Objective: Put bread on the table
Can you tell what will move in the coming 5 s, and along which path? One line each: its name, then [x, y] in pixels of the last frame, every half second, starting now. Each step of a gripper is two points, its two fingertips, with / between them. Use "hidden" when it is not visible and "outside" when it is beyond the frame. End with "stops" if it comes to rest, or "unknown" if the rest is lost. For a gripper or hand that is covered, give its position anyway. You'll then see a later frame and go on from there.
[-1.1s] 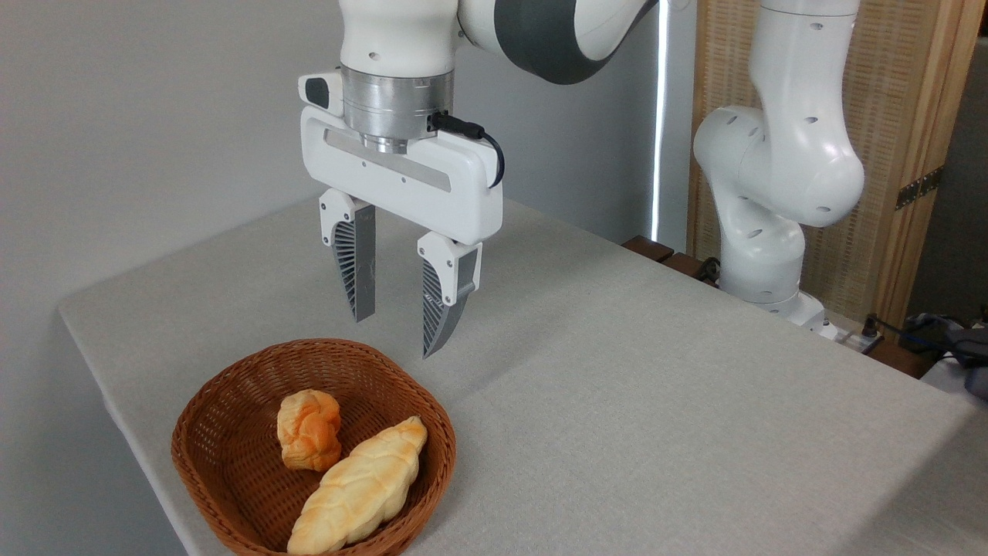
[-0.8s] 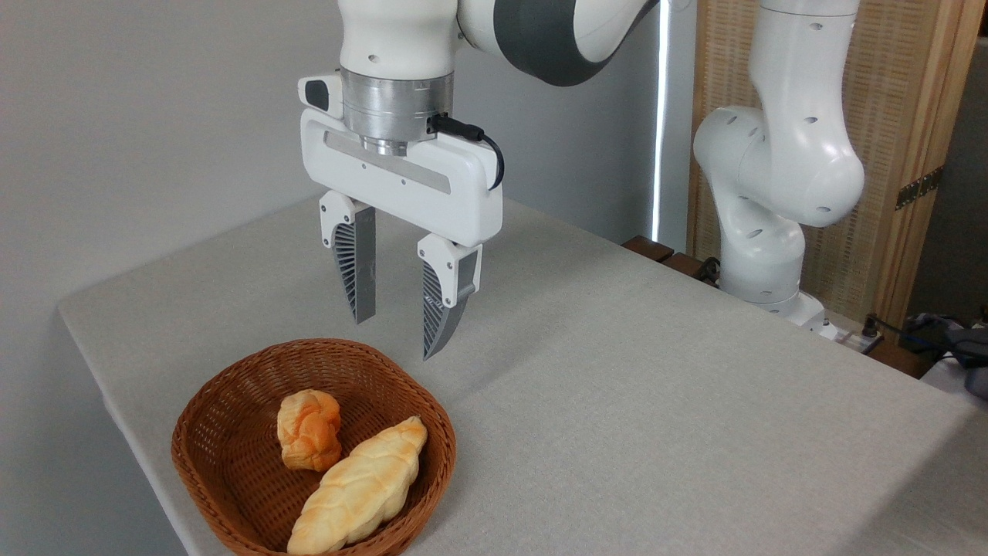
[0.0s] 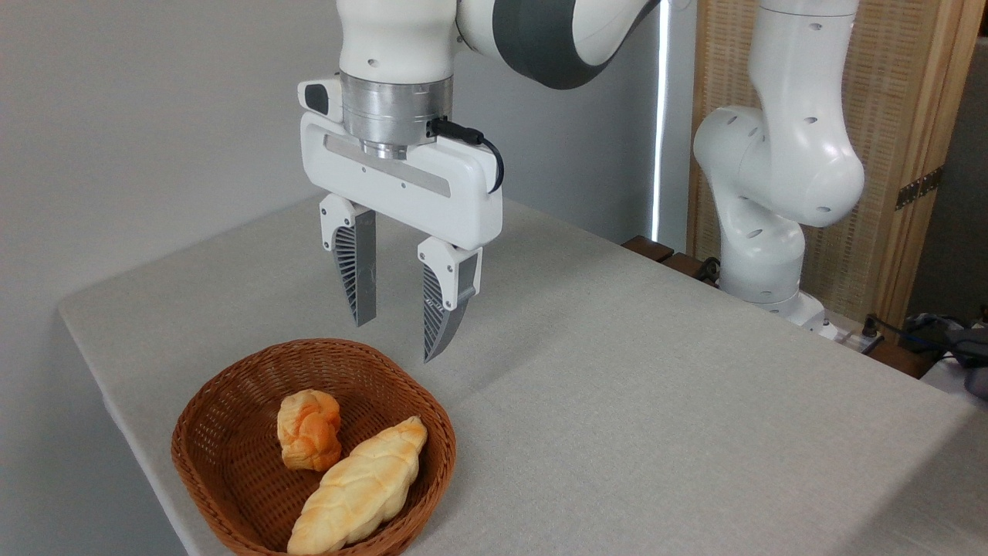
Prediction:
round orange bread roll: [309, 429] [309, 429] [309, 429] [309, 429] [308, 429] [306, 429] [308, 430] [311, 426] [332, 388] [384, 344] [438, 318]
robot gripper: [360, 326]/[426, 363] [315, 337]/[378, 380] [249, 369]/[318, 408] [258, 385]/[320, 420] [272, 406]/[324, 440] [279, 411]/[323, 449] [284, 415]/[317, 449] [292, 408]/[314, 432] [311, 366]/[338, 392] [362, 324]/[392, 349] [417, 302]/[444, 325]

